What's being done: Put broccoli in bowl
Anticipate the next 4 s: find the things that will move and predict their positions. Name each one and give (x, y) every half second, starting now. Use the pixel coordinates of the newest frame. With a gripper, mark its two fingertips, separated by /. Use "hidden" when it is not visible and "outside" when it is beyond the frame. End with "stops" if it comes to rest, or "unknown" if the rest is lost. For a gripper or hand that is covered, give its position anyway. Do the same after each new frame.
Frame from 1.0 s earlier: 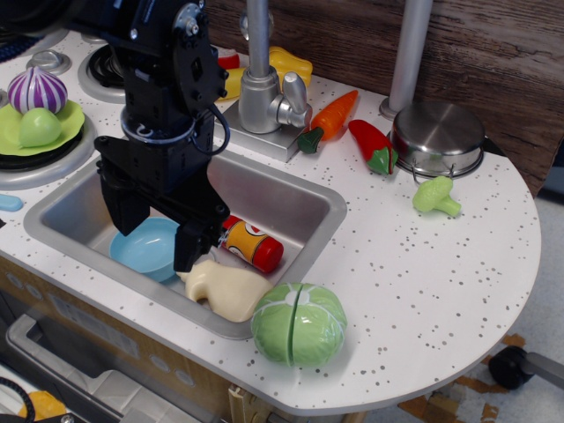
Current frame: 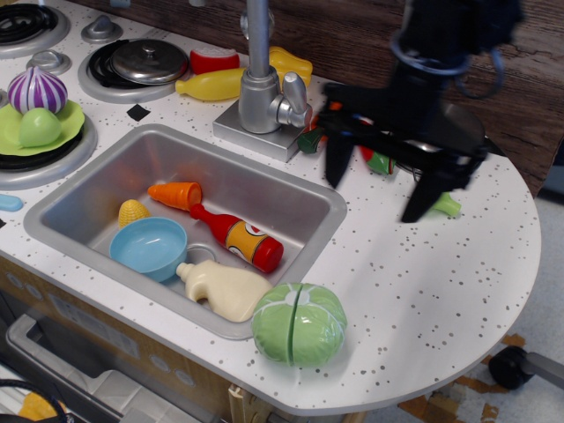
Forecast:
green toy broccoli: (436, 197) (436, 197) (436, 197) (436, 196) (429, 191) (402, 198) (313, 174) (188, 167) (141, 234)
black robot gripper: (333, 186)/(408, 220) (385, 189)/(452, 221) (411, 185)/(468, 214) (412, 192)/(466, 217) (407, 188)/(455, 211) (380, 194)/(428, 220) (293, 167)/(337, 197) (169, 147)/(208, 182) (104, 152)/(137, 189)

